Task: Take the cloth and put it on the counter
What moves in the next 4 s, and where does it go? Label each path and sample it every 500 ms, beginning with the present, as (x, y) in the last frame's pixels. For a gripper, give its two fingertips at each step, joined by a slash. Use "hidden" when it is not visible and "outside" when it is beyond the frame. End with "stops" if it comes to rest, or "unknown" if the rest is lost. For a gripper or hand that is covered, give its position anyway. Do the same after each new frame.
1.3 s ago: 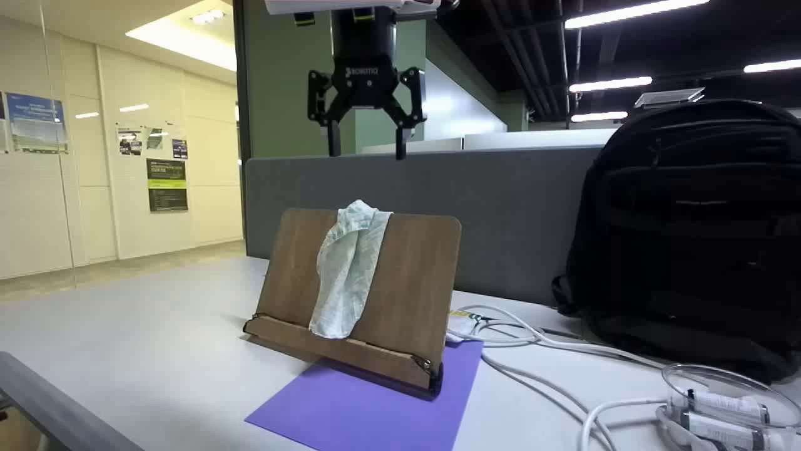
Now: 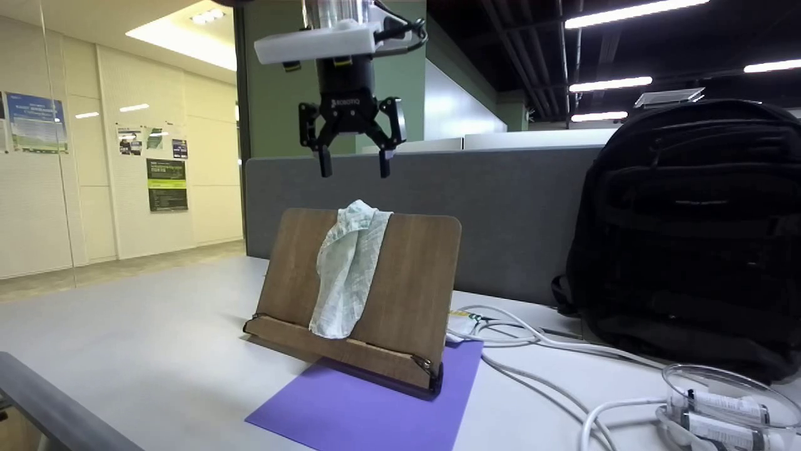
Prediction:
pale green patterned cloth: (347, 269) (345, 269) (344, 269) (340, 271) (328, 275) (277, 289) (238, 332) (252, 375) (275, 395)
black two-finger gripper: (325, 175)/(384, 177) (329, 192)/(376, 194) (333, 208)/(367, 210) (336, 220)/(356, 222) (324, 222)/(329, 222) (272, 220)/(277, 221) (252, 241)/(258, 242) (269, 259)/(286, 261) (288, 266)/(315, 268)

